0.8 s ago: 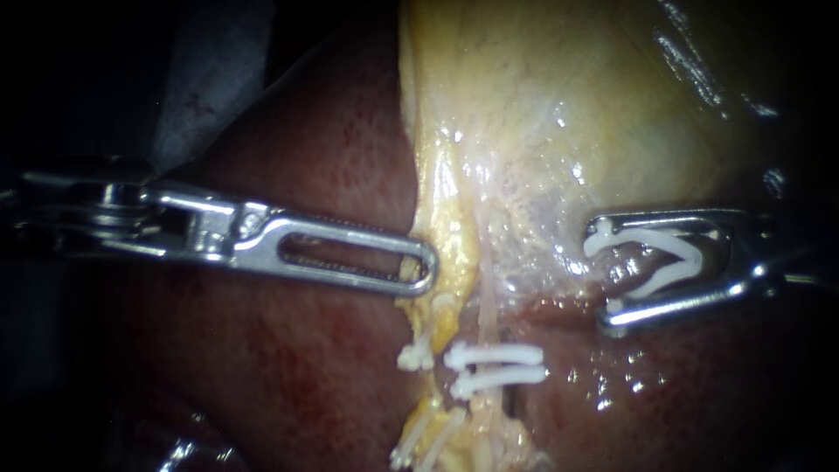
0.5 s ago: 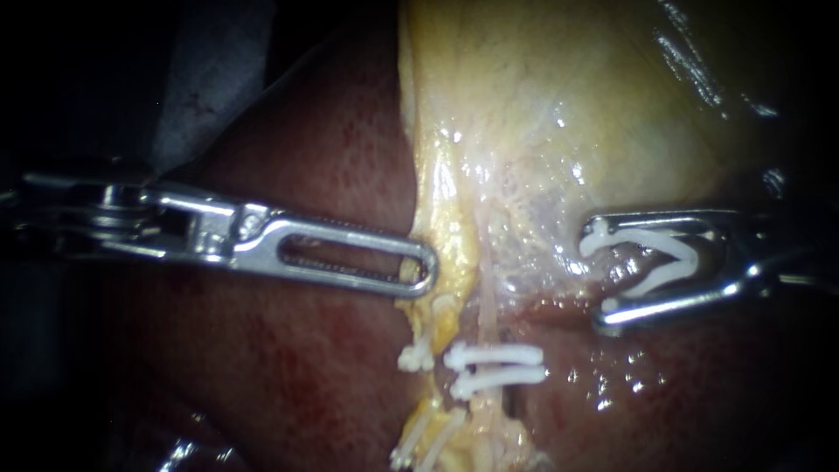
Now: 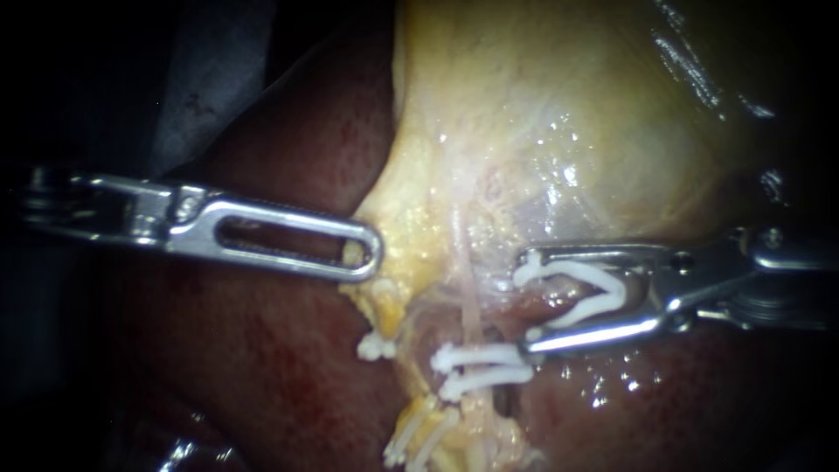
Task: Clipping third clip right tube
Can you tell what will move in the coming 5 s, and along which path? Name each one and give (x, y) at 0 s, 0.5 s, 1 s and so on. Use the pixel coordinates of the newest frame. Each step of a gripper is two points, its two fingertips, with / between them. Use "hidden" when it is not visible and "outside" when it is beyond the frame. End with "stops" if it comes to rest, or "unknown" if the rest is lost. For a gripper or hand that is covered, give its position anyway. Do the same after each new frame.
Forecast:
white surgical clip: (572, 294) (538, 300) (505, 306) (475, 313) (462, 324) (451, 323) (442, 317) (439, 320) (429, 322) (425, 320) (432, 311)
yellow gallbladder: (564, 142) (558, 141) (552, 140) (548, 139) (547, 138) stops
thin pink tube: (472, 329) (459, 328) (447, 327) (435, 327) (428, 330) (422, 329) (417, 326) (414, 327) (405, 327) (402, 327) (410, 326)
left gripper: (383, 250)/(376, 258) (372, 254)/(365, 261) (361, 257)/(355, 264) (352, 260)/(346, 266) (350, 256)/(344, 264) (349, 251)/(342, 259) (347, 249)/(341, 257) (344, 245)/(337, 253) stops
right gripper: (516, 256)/(524, 346) (486, 261)/(491, 349) (456, 266)/(458, 352) (430, 273)/(428, 356) (425, 286)/(413, 364) (415, 286)/(398, 363) (402, 280)/(387, 355) (399, 286)/(386, 358) (390, 289)/(377, 358) (385, 290)/(373, 356) (389, 291)/(377, 340)

